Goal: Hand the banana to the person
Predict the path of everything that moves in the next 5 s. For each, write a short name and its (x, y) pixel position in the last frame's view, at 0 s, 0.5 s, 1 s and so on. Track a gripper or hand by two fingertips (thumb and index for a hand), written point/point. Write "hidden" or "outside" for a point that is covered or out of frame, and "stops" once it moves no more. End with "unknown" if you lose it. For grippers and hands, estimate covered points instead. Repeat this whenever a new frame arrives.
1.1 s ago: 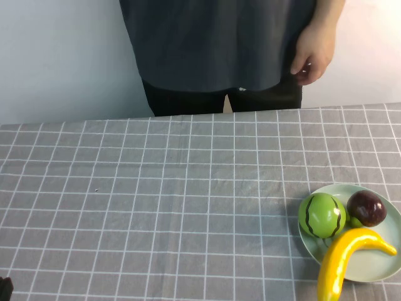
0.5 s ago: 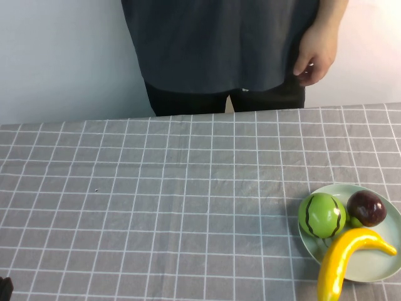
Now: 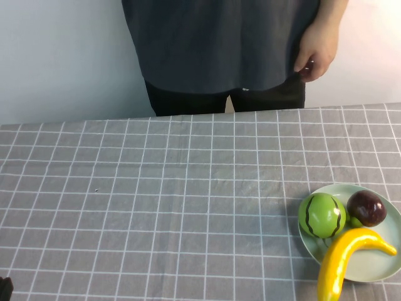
yellow banana: (343, 258) (343, 258) (343, 258) (343, 258) (343, 258) (344, 259) (344, 259) (344, 250) (341, 203) (337, 157) (333, 115)
person's hand: (296, 70)/(304, 81) (297, 70)/(305, 81) (297, 70)/(306, 80) (297, 70)/(306, 80) (295, 70)/(303, 81) (294, 70)/(302, 82) (293, 70)/(301, 82) (294, 70)/(300, 83) (304, 68)/(299, 89) (313, 66)/(298, 95) (320, 63)/(297, 99)
robot's right gripper: outside outside outside outside (336, 261)/(363, 268) (320, 257)/(353, 268) (311, 251)/(342, 263) (323, 257)/(331, 260) (350, 266)/(356, 268) (347, 135)/(352, 133) (323, 112)/(329, 110)

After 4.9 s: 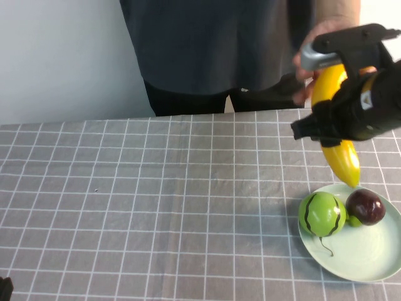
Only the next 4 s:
yellow banana: (335, 119) (328, 100) (321, 82) (316, 65) (319, 57) (322, 50) (315, 63) (311, 83) (318, 72)
person's hand: (321, 65)/(297, 100) (317, 58)/(295, 92) (312, 52)/(293, 83) (308, 47)/(292, 77) (302, 44)/(301, 77) (297, 42)/(310, 77) (326, 65)/(311, 88) (303, 68)/(301, 112) (322, 68)/(316, 97)
robot's right gripper: (326, 109)/(331, 108) (315, 111)/(335, 105) (315, 116)/(356, 105) outside outside outside outside outside outside

